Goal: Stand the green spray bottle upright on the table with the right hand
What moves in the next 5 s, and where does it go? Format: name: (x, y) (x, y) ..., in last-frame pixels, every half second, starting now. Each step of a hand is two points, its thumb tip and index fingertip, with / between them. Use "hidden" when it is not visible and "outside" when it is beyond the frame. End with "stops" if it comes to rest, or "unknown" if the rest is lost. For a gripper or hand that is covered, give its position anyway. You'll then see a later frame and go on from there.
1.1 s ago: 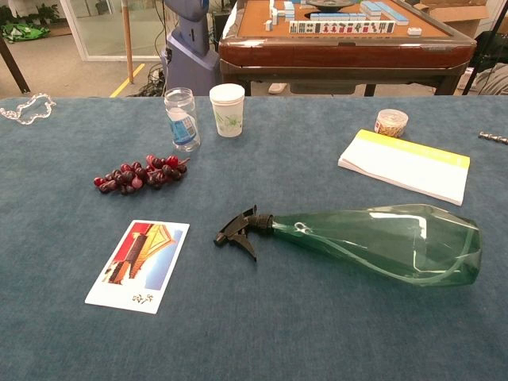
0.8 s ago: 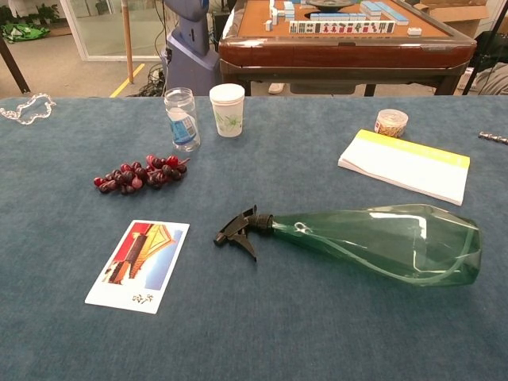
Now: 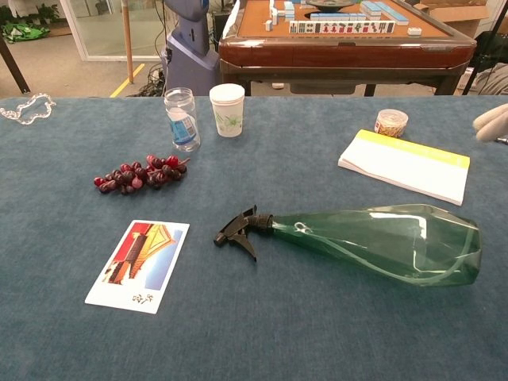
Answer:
green spray bottle: (371, 242) (371, 242) (360, 228) (345, 208) (340, 199) (341, 201) (341, 200) (338, 195) (337, 176) (356, 150) (367, 137)
five-fingered right robot hand: (506, 246)/(479, 137) (464, 265)/(405, 157) (425, 256)/(377, 158) (402, 231)/(356, 144) (377, 217)/(328, 139) (327, 225)/(281, 171) (296, 233)/(259, 189) (291, 225)/(267, 196) (289, 190)/(274, 161) (316, 137)/(314, 93) (345, 104)/(355, 64)

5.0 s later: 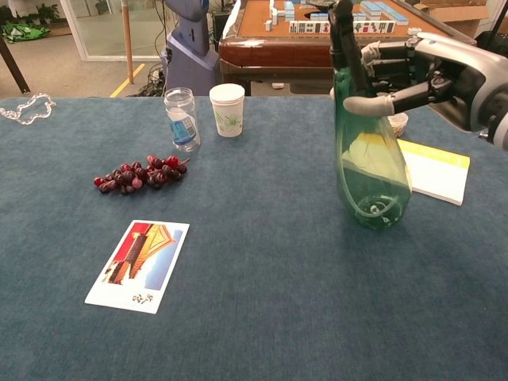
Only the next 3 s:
green spray bottle: (367, 137) (338, 134) (335, 137) (336, 137) (331, 134) (320, 132) (314, 132)
five-fingered right robot hand: (345, 104)/(355, 64) (347, 96)/(344, 72) (340, 113)/(331, 70) (337, 122)/(330, 56) (334, 116)/(334, 45) (335, 110)/(334, 36) (383, 120)/(373, 32)

